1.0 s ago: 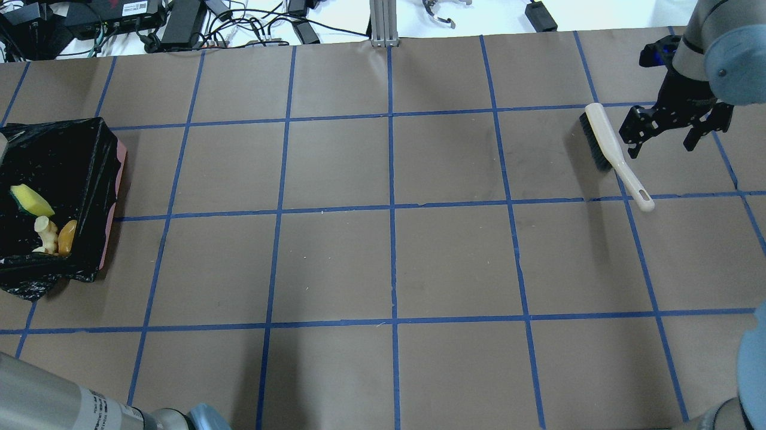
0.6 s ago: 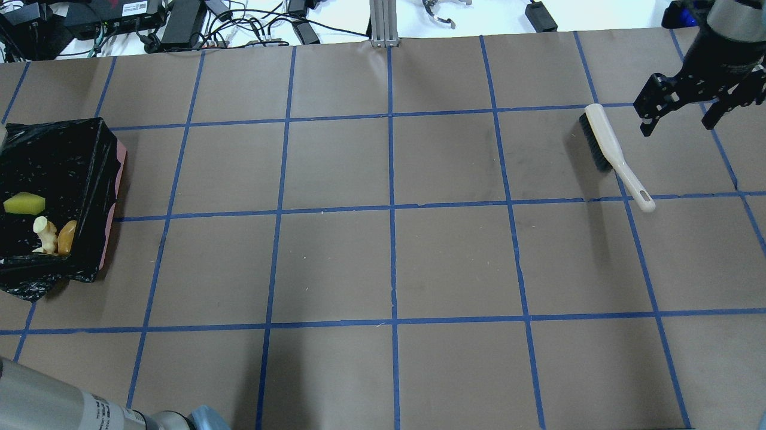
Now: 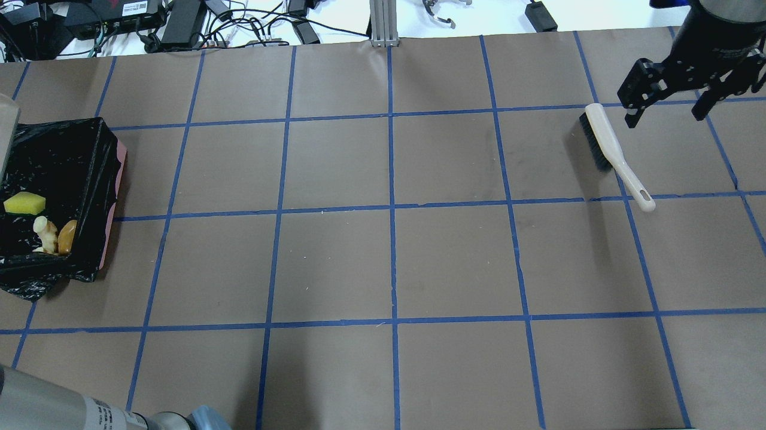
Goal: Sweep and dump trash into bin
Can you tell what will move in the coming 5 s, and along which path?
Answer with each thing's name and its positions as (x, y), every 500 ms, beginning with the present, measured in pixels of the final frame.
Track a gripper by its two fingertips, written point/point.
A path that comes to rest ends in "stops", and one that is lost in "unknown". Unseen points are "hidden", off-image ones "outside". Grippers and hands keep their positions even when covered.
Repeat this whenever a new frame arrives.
beige dustpan: (0, 134) (61, 95) (154, 93) (228, 110) (256, 129) (263, 140) (268, 142) (267, 144) stops
robot's left gripper: outside outside (114, 102)/(114, 106) (192, 119)/(192, 122) (227, 140)/(227, 143) (234, 142)/(234, 145) (237, 143)/(236, 146) (236, 145)/(235, 148) (237, 147)/(236, 151) (239, 142)/(235, 156) (235, 126)/(227, 156)
robot's right gripper: (592, 122)/(658, 116) (521, 126)/(588, 124) (511, 119)/(578, 118) (514, 110)/(580, 110) (508, 109)/(573, 110) stops

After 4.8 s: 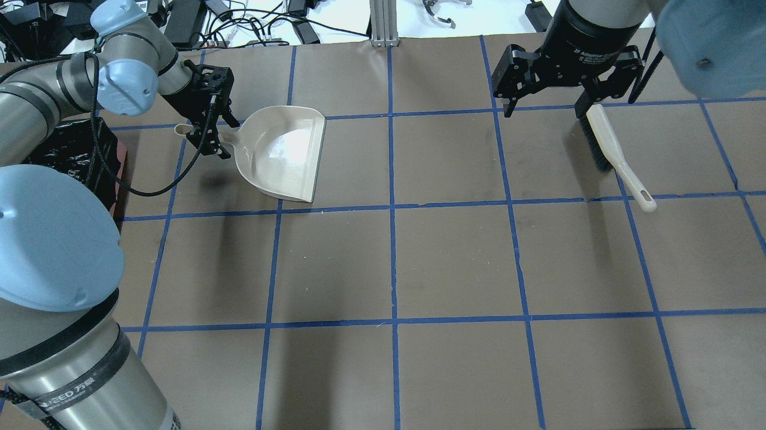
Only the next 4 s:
robot's left gripper: (237, 130)/(229, 159) (225, 113)/(219, 144) (173, 99)/(170, 133) (99, 100)/(101, 135) (75, 97)/(89, 128) (95, 86)/(124, 110) (146, 87)/(193, 100) (173, 118)/(233, 116) (184, 144)/(247, 140)

